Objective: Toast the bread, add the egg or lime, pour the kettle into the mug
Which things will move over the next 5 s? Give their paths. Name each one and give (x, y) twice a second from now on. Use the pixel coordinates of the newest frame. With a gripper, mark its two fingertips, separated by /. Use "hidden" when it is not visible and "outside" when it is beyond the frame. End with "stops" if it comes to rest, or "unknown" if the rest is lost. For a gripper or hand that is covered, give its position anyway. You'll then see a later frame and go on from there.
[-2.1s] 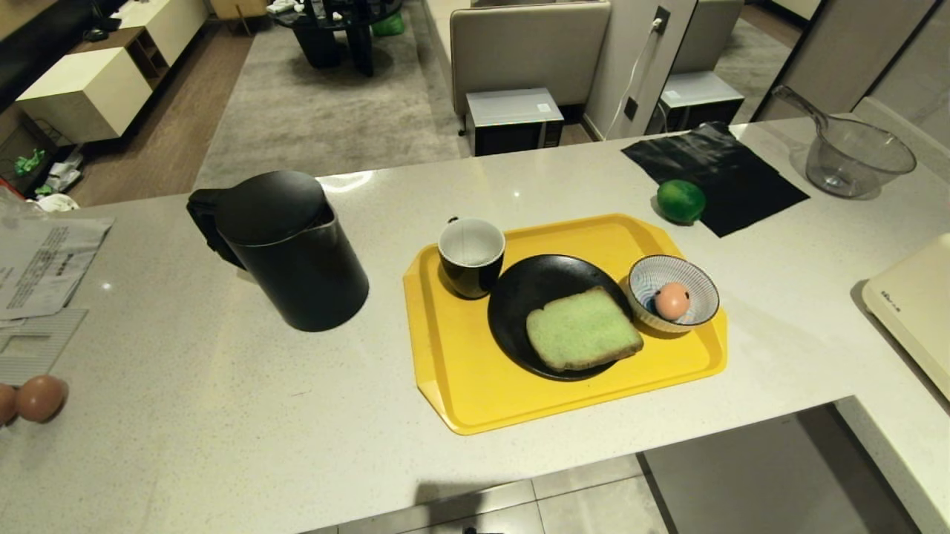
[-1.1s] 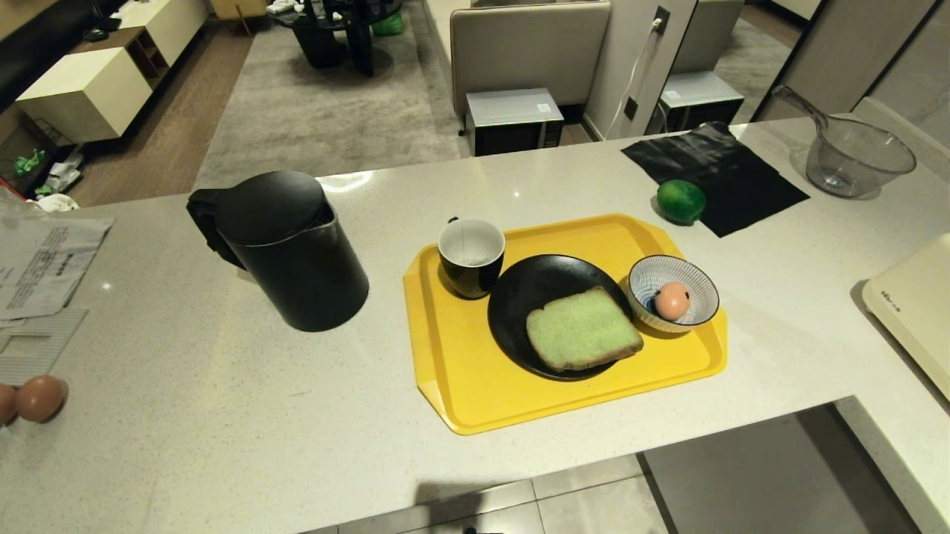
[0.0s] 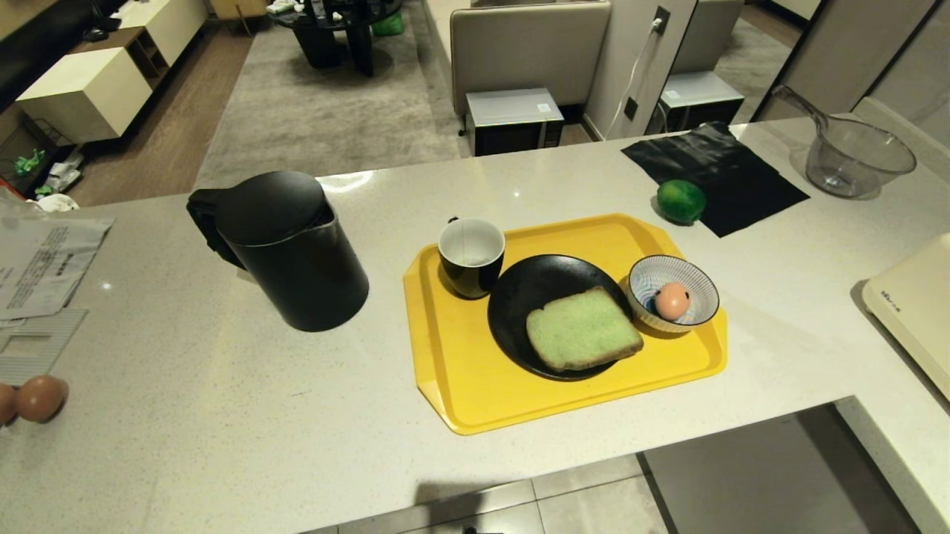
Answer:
robot's right gripper: outside outside outside outside outside (791, 325)/(792, 325) (760, 386)/(761, 387) (731, 391)/(732, 392) (753, 362)/(754, 363) (753, 303)/(754, 304) (805, 346)/(806, 347)

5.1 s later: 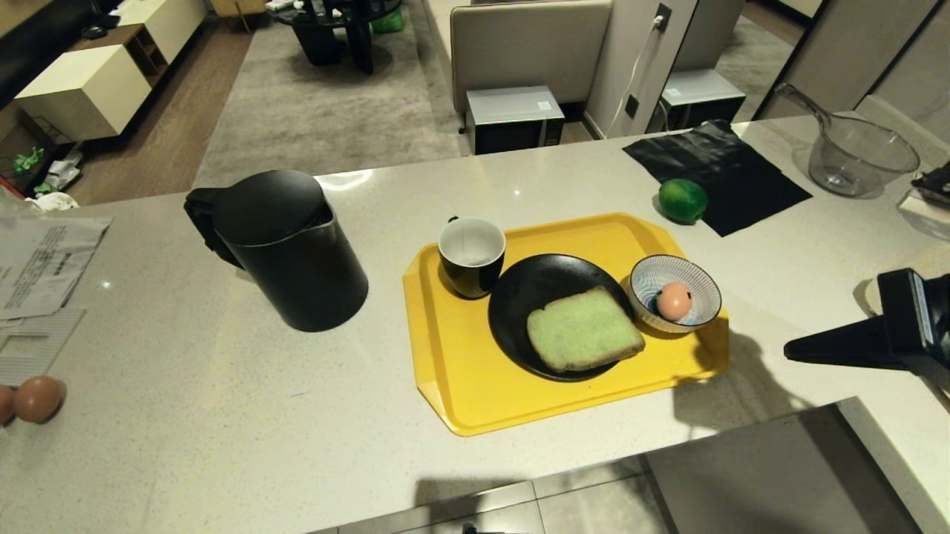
robot's right gripper: (805, 357)/(807, 358) (764, 383)/(766, 383) (714, 371)/(719, 373) (669, 354)/(711, 384) (629, 349)/(684, 394) (610, 343)/(667, 389) (610, 338)/(667, 384) (603, 325)/(657, 369) (605, 321)/(658, 364) (603, 317)/(656, 359) (600, 313)/(652, 355)

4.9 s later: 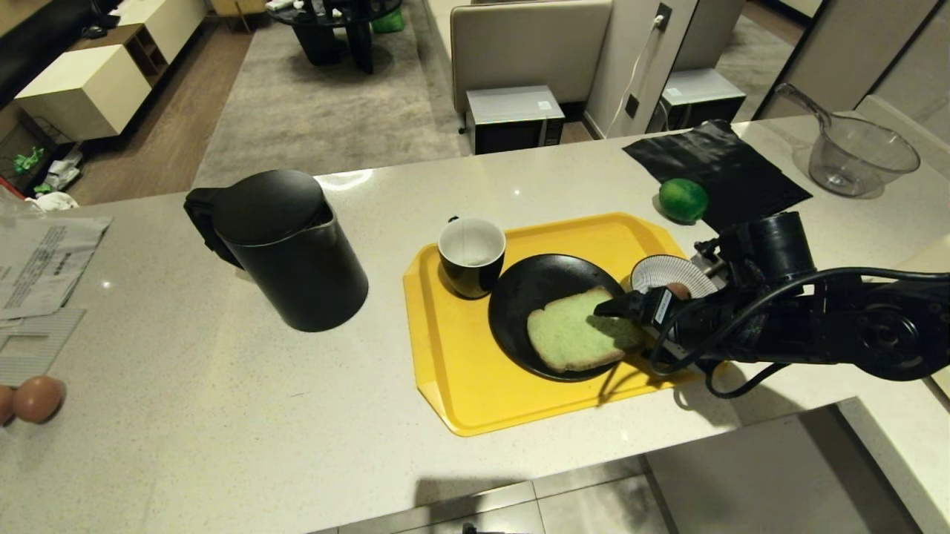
green bread slice: (583, 329) (580, 328) (576, 325) (576, 320) (583, 315) (591, 306) (602, 283) (642, 227) (687, 169) (736, 123) (782, 106)
black mug with white interior: (471, 257) (471, 257) (461, 254) (451, 251) stops
robot's right gripper: (600, 314)/(653, 356) (606, 318)/(644, 349) (626, 333)/(627, 334) (633, 329)/(633, 330) (639, 319)/(639, 320) (643, 303)/(644, 304) (656, 276)/(657, 276) (684, 236)/(685, 237) (736, 157)/(737, 158) (814, 106)/(815, 107) (868, 99)/(870, 99)

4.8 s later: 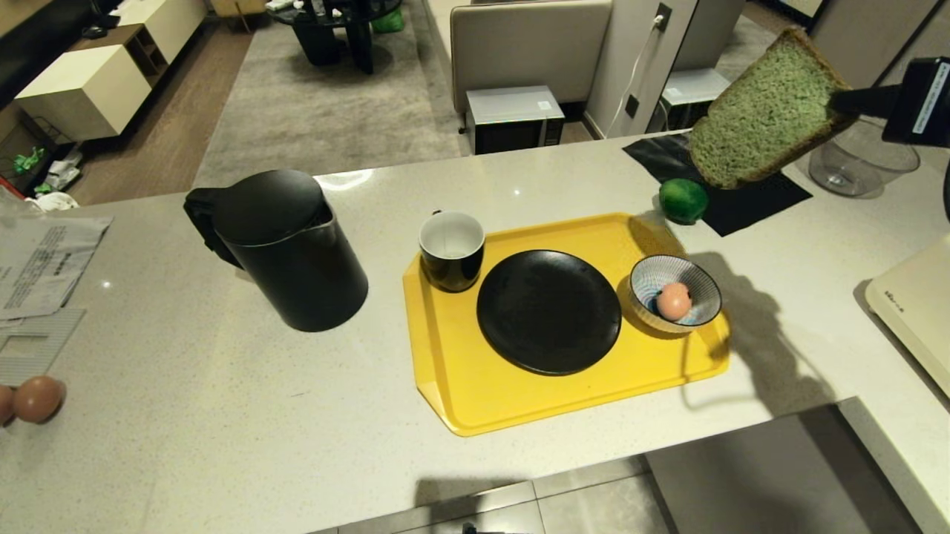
green bread slice: (769, 110) (802, 100) (858, 82) (887, 79) (902, 77) (897, 78) (897, 79) (909, 81) (908, 84) (902, 88) (901, 92)
black plate: (549, 311) (549, 311) (549, 311) (545, 312) (533, 313) (510, 314) (493, 309) (492, 289) stops
black mug with white interior: (451, 251) (451, 251) (451, 251) (447, 251) (435, 251) (413, 252) (397, 248) (400, 232) stops
robot's right gripper: (853, 98)/(855, 98) (894, 90)/(896, 90) (948, 73)/(949, 73) outside outside outside outside outside outside outside outside

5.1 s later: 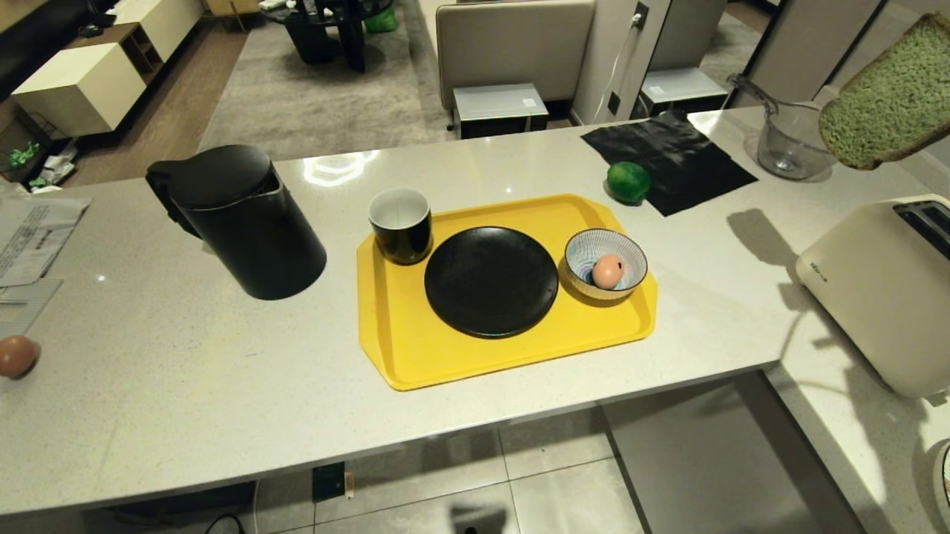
green bread slice: (901, 93) (897, 92) (890, 90) (883, 89) (903, 90) (893, 81) (856, 51) (799, 29) (735, 42) (678, 60) (652, 67)
black plate: (491, 282) (491, 282) (488, 282) (439, 289) (305, 319) (214, 358) stops
black mug with white interior: (401, 227) (401, 227) (397, 228) (341, 241) (183, 292) (71, 348) (64, 351) stops
robot's right gripper: outside outside outside outside outside outside outside outside (812, 11)/(813, 11) (745, 36)/(746, 35) (711, 48)/(712, 47)

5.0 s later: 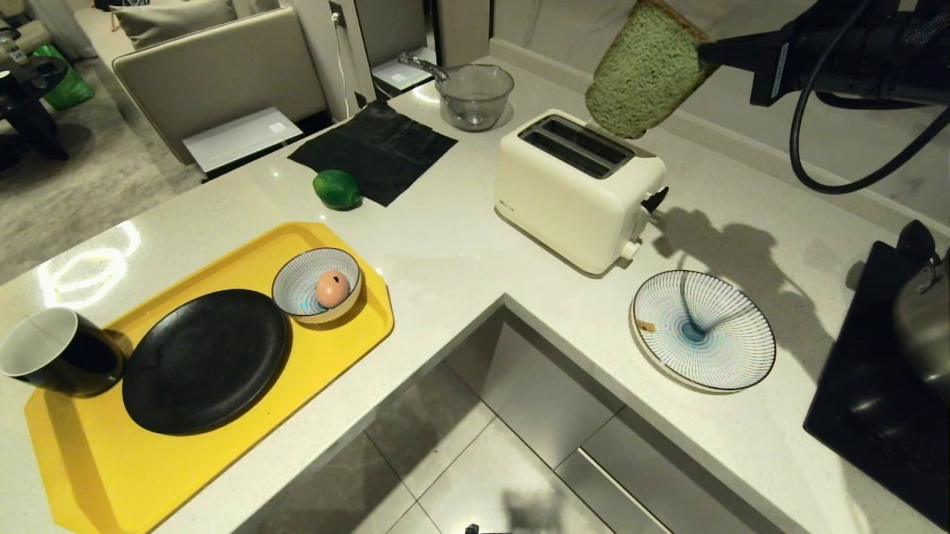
green bread slice: (652, 67) (648, 67) (647, 64) (642, 73) (633, 93) (624, 113) (618, 125) (615, 131) (613, 133) (609, 137) (601, 142)
black plate: (208, 362) (205, 366) (193, 392) stops
black mug with white interior: (62, 352) (60, 357) (40, 383) stops
robot's right gripper: (711, 48)/(712, 47) (709, 46)/(710, 45) (706, 44)/(707, 43) (703, 50)/(704, 49) (689, 74)/(690, 73) (679, 96)/(680, 95) (673, 106)/(674, 105) (668, 117)/(669, 116) (665, 118)/(666, 117) (654, 125)/(673, 113) (645, 127)/(687, 99)

